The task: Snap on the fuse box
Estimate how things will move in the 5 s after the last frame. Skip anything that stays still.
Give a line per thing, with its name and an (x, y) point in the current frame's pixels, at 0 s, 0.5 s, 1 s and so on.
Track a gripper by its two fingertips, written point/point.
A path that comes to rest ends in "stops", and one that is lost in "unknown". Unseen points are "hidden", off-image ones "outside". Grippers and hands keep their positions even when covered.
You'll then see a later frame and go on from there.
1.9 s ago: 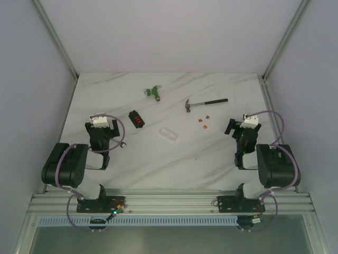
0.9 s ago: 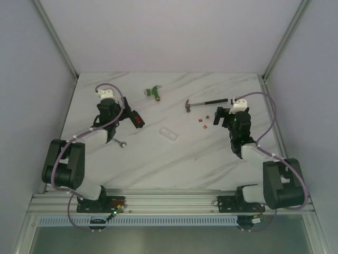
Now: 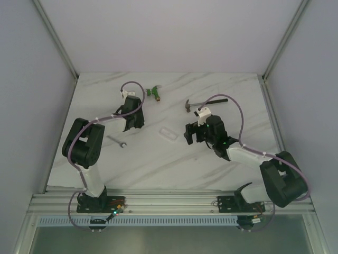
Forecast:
black fuse box: (136, 119) (136, 119) (138, 124) (157, 135) (175, 146) (171, 141) (173, 144) (173, 146) (172, 144) stops
clear plastic cover: (168, 134) (168, 134) (168, 134) hidden hidden hidden hidden hidden (163, 121) stops
robot's left gripper: (132, 119)/(141, 118) (130, 118)/(139, 117) (134, 124)/(143, 124) (147, 130)/(156, 132) (172, 147)/(178, 153) (170, 141)/(176, 148) (170, 141)/(175, 150) (166, 142)/(173, 156) (156, 139)/(166, 151) (154, 131)/(166, 141) (151, 131)/(164, 139)
robot's right gripper: (185, 134)/(199, 127) (172, 147)/(185, 139) (161, 125)/(173, 120) (166, 116)/(180, 112) (198, 115)/(215, 115) (200, 117)/(217, 117) (199, 122)/(215, 121) (197, 123)/(214, 122) (195, 119)/(211, 118) (196, 115)/(207, 114) (196, 118)/(203, 117)

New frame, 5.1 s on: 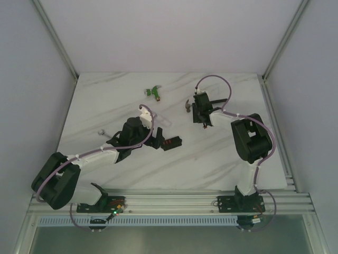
robot's right gripper: (197, 119)/(203, 118) (195, 122)/(199, 121) (192, 137)/(198, 134) (197, 132)/(205, 130) (206, 129)/(215, 128) (198, 119)/(209, 118) (197, 124)/(209, 123) (202, 131)/(215, 129) (198, 122)/(205, 121) (199, 127)/(205, 127) (198, 126)/(203, 126)

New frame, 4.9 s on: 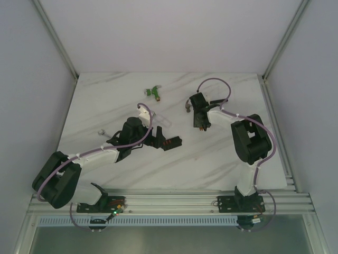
small orange fuse: (201, 129) (201, 129) (200, 129) (201, 129) (200, 133) (200, 135) stops
robot's right gripper: (198, 126)/(204, 126) (197, 127)/(203, 127) (199, 128)/(205, 128) (198, 127)/(204, 127) (199, 128)/(202, 127) (198, 129)/(205, 129) (197, 132)/(205, 134) (198, 133)/(204, 135) (198, 133)/(203, 134) stops

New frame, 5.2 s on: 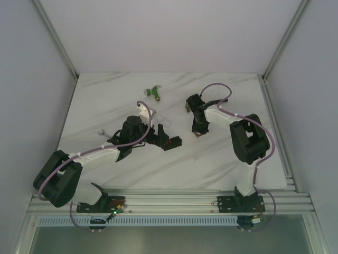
small orange fuse: (198, 135) (192, 134) (186, 127) (181, 127) (179, 127) (179, 127) (179, 127) (177, 126) (175, 126) (175, 129) (176, 131)
robot's left gripper: (155, 131)/(168, 136) (161, 130)/(173, 135) (171, 132)/(178, 134) (176, 128)/(180, 130) (177, 127)/(180, 127) (178, 127)/(179, 127) (179, 127)/(179, 127) (175, 125)/(175, 125) (175, 126)/(175, 126) (175, 131)/(175, 131) (176, 132)/(176, 132)
robot's right gripper: (197, 134)/(200, 135) (191, 130)/(194, 131) (185, 124)/(188, 125) (180, 124)/(183, 125) (179, 125)/(182, 126) (178, 124)/(181, 125) (178, 124)/(181, 125) (183, 118)/(193, 115) (178, 127)/(188, 112) (177, 129)/(179, 121) (177, 131)/(177, 129)

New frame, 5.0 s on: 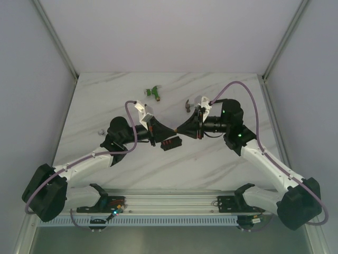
robot's left gripper: (176, 132)/(176, 132) (177, 133)/(177, 133) (166, 131)/(173, 143) (155, 139)/(165, 149) (162, 141)/(168, 148) (163, 143)/(170, 150) (165, 143)/(171, 150) (166, 144)/(171, 150) stops
robot's right gripper: (177, 131)/(177, 129) (177, 131)/(177, 130) (178, 125)/(179, 124) (179, 127)/(179, 127) (177, 127)/(177, 127) (177, 131)/(177, 130) (176, 133)/(177, 133) (176, 135)/(177, 135) (178, 139)/(179, 139) stops

